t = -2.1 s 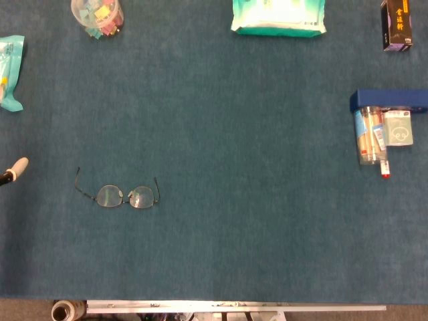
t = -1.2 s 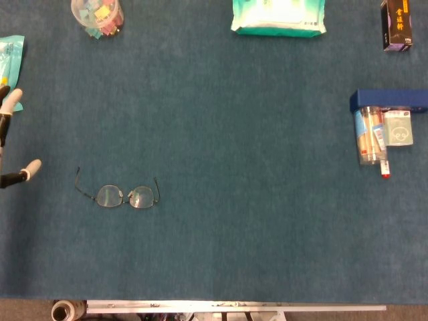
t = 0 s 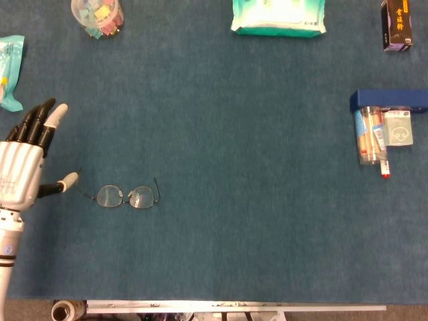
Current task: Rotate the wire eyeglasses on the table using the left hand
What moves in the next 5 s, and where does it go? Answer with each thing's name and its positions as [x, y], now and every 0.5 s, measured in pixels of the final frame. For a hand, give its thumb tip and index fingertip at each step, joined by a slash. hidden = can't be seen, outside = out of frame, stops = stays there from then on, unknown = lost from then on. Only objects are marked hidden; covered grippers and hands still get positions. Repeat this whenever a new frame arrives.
five-fingered robot hand: [76, 175]/[65, 106] [89, 176]/[81, 110] [102, 184]/[98, 118] [116, 191]/[116, 126] [128, 193]/[131, 130] [137, 193]/[142, 132] [139, 194]/[146, 133] [142, 196]/[150, 135] [145, 197]/[154, 135] [137, 193]/[142, 130] [104, 185]/[98, 118]

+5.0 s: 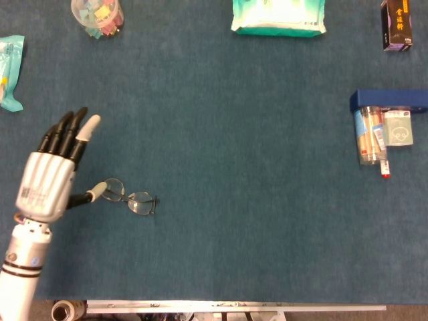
five-fingered robot hand: [104, 185]/[98, 118] [108, 199]/[98, 131] [130, 209]/[127, 140] [146, 212]/[147, 144] [153, 211]/[157, 143] [161, 211]/[167, 142] [171, 212]/[181, 144] [175, 206]/[185, 139] [170, 198]/[178, 131] [164, 188]/[169, 124] [158, 178]/[161, 118]

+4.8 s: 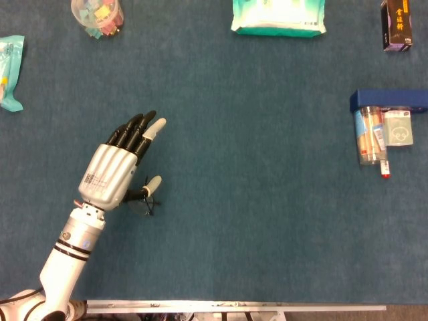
wire eyeglasses: [130, 194] [137, 189] stops
five-fingered robot hand: [159, 178]/[163, 120] [155, 178]/[158, 115] [156, 180]/[158, 113] [156, 183]/[157, 114] [150, 191]/[148, 120] [152, 183]/[151, 113] [151, 175]/[152, 106] [153, 174]/[156, 106] [160, 174]/[165, 106] [159, 174]/[165, 106] [144, 177]/[149, 110]

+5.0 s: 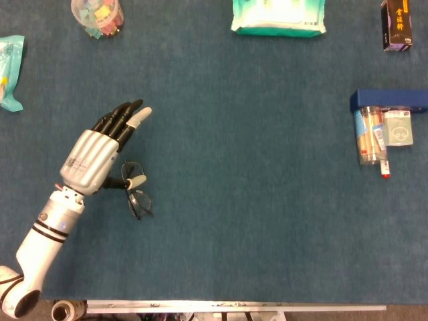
five-fingered robot hand: [144, 177]/[149, 110] [139, 177]/[142, 109] [134, 176]/[136, 107] [132, 173]/[133, 104] [134, 172]/[135, 104] [137, 171]/[139, 104] [138, 172]/[142, 105] [130, 171]/[133, 104] [125, 169]/[126, 102] stops

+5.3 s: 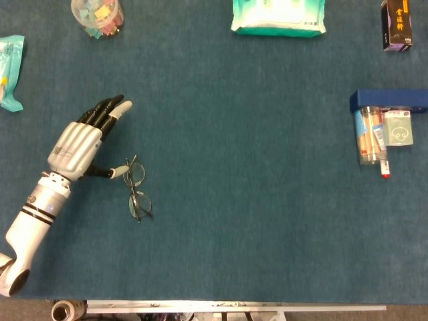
five-fingered robot hand: [126, 168]/[130, 103] [127, 167]/[133, 103] [127, 166]/[133, 103] [125, 165]/[129, 101] [124, 166]/[126, 99] [118, 161]/[124, 98] [125, 163]/[132, 100] [132, 165]/[141, 102] [135, 167]/[144, 104] [136, 168]/[145, 106] [117, 163]/[120, 97]

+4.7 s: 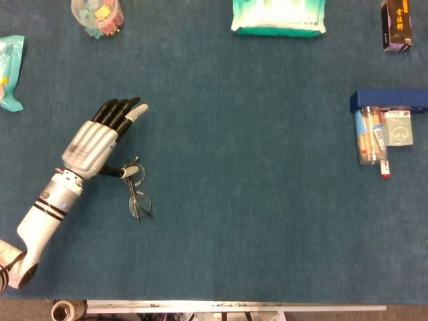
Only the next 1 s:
five-fingered robot hand: [136, 169]/[146, 106] [104, 159]/[103, 92] [47, 170]/[34, 96]

